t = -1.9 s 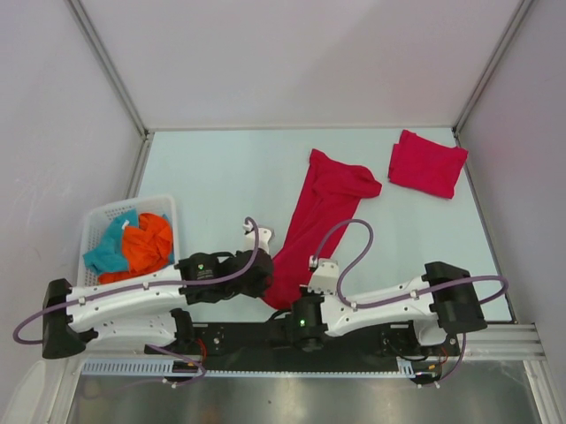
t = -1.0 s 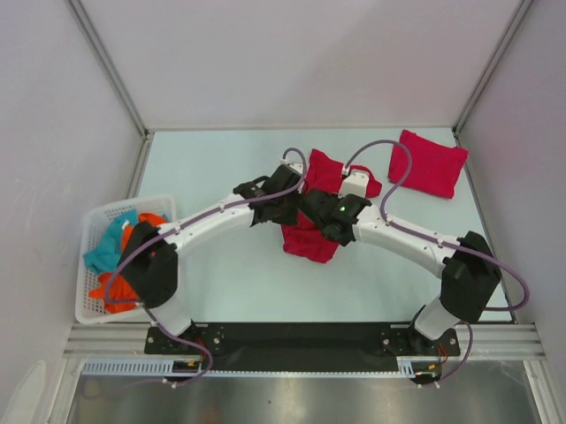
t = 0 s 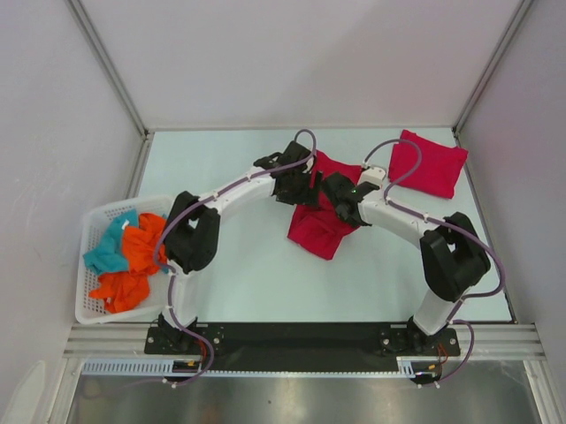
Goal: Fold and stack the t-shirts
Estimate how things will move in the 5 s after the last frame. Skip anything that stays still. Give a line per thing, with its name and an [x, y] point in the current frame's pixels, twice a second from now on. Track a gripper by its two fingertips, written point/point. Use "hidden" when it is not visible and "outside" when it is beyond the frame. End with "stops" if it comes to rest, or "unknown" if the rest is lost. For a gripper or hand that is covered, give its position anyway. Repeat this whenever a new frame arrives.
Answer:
robot's left gripper: [294, 203]/[317, 207] [286, 210]/[311, 214] [274, 206]/[300, 209] [267, 231]/[293, 234] [274, 224]/[300, 228] [282, 228]/[307, 233] [277, 235]/[302, 239] [276, 232]/[302, 237] [284, 235]/[308, 240] [291, 236]/[304, 239] [298, 240]/[298, 240]
robot's right gripper: [366, 215]/[369, 216] [362, 213]/[371, 215] [348, 219]/[358, 221] [337, 246]/[347, 247] [336, 248]/[346, 249] [326, 250]/[336, 251] [327, 250]/[335, 252] [331, 254]/[339, 255] [334, 254]/[341, 255] stops

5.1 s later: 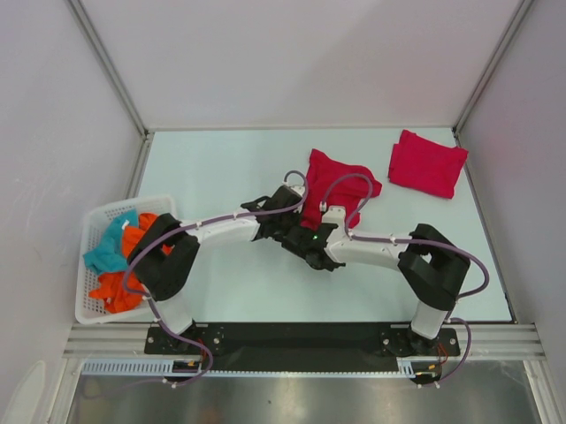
loose red t-shirt: [332, 198] [329, 201] [329, 201] [329, 201] [328, 203] [326, 205] [318, 214] [314, 223] [312, 220] [310, 220] [307, 222]
robot's left gripper: [297, 241]/[297, 241] [289, 243]/[289, 243] [289, 244]/[289, 244] [290, 243]/[290, 243] [289, 242]/[289, 242] [283, 247]/[283, 247] [277, 256]/[277, 256] [270, 251]/[270, 251] [272, 229]/[272, 229] [272, 222]/[272, 222] [297, 206]/[297, 206]
robot's right gripper: [338, 256]/[338, 256] [353, 263]/[353, 263] [326, 258]/[331, 258] [322, 258]/[328, 258] [321, 262]/[321, 262] [325, 266]/[325, 266] [334, 274]/[334, 274] [319, 272]/[319, 272] [319, 238]/[319, 238] [320, 233]/[320, 233] [347, 212]/[347, 212]

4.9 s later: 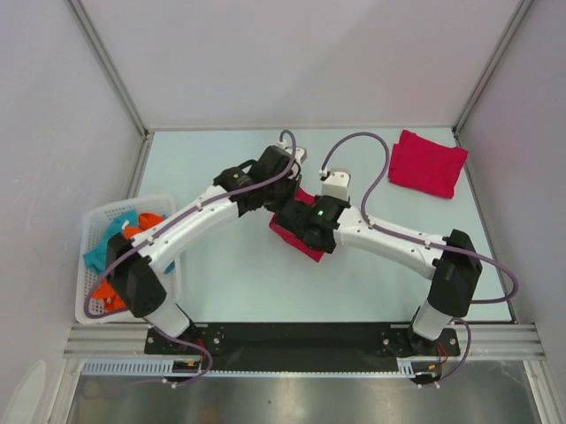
robot's left gripper: [293, 209]/[293, 209] [298, 204]/[298, 204] [298, 195]/[298, 195] [303, 186]/[303, 186] [301, 186]/[301, 186] [281, 182]/[306, 183] [275, 193]/[300, 194] [262, 208]/[289, 210] [263, 216]/[290, 219] stops
robot's right gripper: [343, 215]/[343, 215] [343, 204]/[343, 204] [342, 204]/[342, 204] [350, 201]/[350, 201] [348, 197]/[348, 197] [346, 191]/[358, 192] [340, 185]/[353, 185] [320, 221]/[334, 221] [320, 239]/[334, 238] [321, 244]/[335, 243] [326, 243]/[333, 243]

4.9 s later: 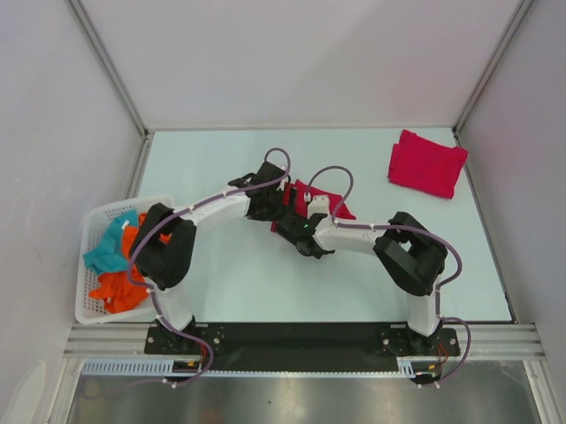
robot's left gripper: [266, 219]/[292, 222] [269, 220]/[295, 223] [275, 224]/[301, 227] [283, 227]/[309, 231] [272, 213]/[300, 215] [259, 216]/[287, 216] [279, 211]/[306, 213] [285, 207]/[311, 209] [289, 212]/[313, 213] [300, 218]/[309, 219] [290, 220]/[301, 220]
robot's right gripper: [324, 244]/[333, 244] [334, 240]/[338, 241] [350, 233]/[354, 234] [352, 229]/[364, 230] [358, 219]/[370, 221] [358, 196]/[370, 200] [361, 193]/[373, 196] [374, 197]/[387, 200] [377, 205]/[391, 208] [380, 207]/[394, 210] [373, 211]/[386, 214]

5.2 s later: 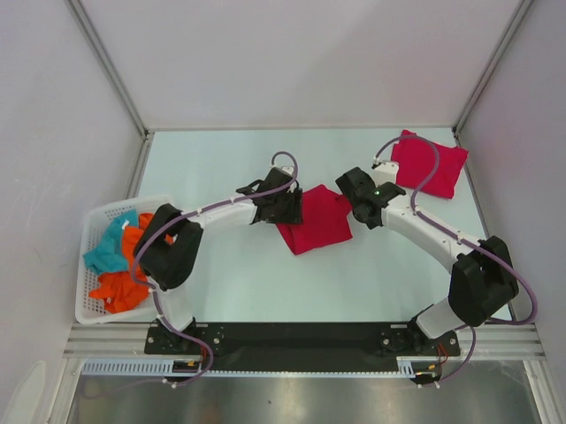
loose red t-shirt: [316, 219] [316, 219] [317, 218] [331, 209] [344, 203] [356, 193] [362, 185] [360, 187] [350, 190] [333, 195] [321, 194]
robot's left gripper: [285, 221]/[301, 221] [273, 227]/[299, 228] [278, 231]/[304, 231] [299, 214]/[324, 214] [321, 214]/[331, 214] [345, 195]/[349, 195] [352, 184]/[355, 184] [347, 189]/[348, 189] [336, 192]/[338, 192] [316, 194]/[317, 194] [306, 194]/[307, 194]
robot's right gripper: [373, 213]/[386, 216] [371, 213]/[384, 216] [372, 214]/[385, 217] [374, 215]/[387, 218] [384, 213]/[397, 216] [394, 209]/[407, 214] [401, 206]/[414, 210] [392, 183]/[403, 188] [402, 168]/[413, 173] [420, 170]/[430, 175] [402, 181]/[411, 185]

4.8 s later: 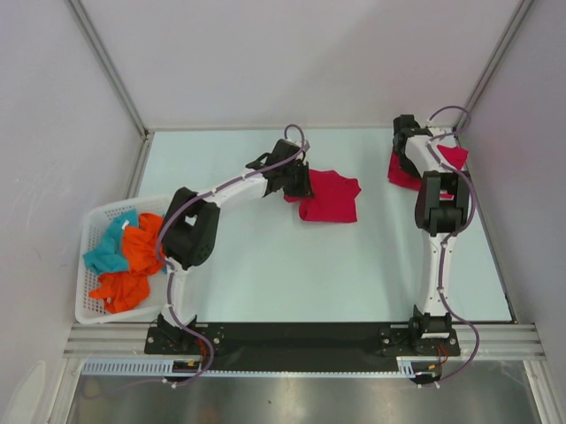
loose red t-shirt: [326, 195] [315, 192] [307, 191] [301, 189] [297, 187] [307, 170] [342, 160] [374, 178] [373, 183] [360, 201] [349, 212]
neatly folded red t-shirt: [427, 165] [420, 170] [405, 177] [380, 193] [361, 209] [356, 216] [356, 216] [356, 216] [356, 216] [356, 216] [351, 220]
robot's left gripper: [311, 196]/[313, 196] [300, 190]/[301, 190] [297, 189]/[299, 188] [290, 188]/[292, 187] [287, 187]/[289, 187] [295, 165]/[296, 165] [338, 154]/[340, 154] [384, 183]/[385, 183] [377, 181]/[379, 181] [362, 195]/[364, 195] [329, 214]/[353, 220]
robot's right gripper: [414, 176]/[424, 180] [395, 183]/[404, 187] [382, 193]/[391, 197] [358, 211]/[368, 214] [340, 238]/[352, 239] [346, 232]/[358, 234] [364, 218]/[378, 221] [393, 227]/[408, 233] [397, 233]/[411, 238] [391, 232]/[405, 237] [385, 234]/[399, 239]

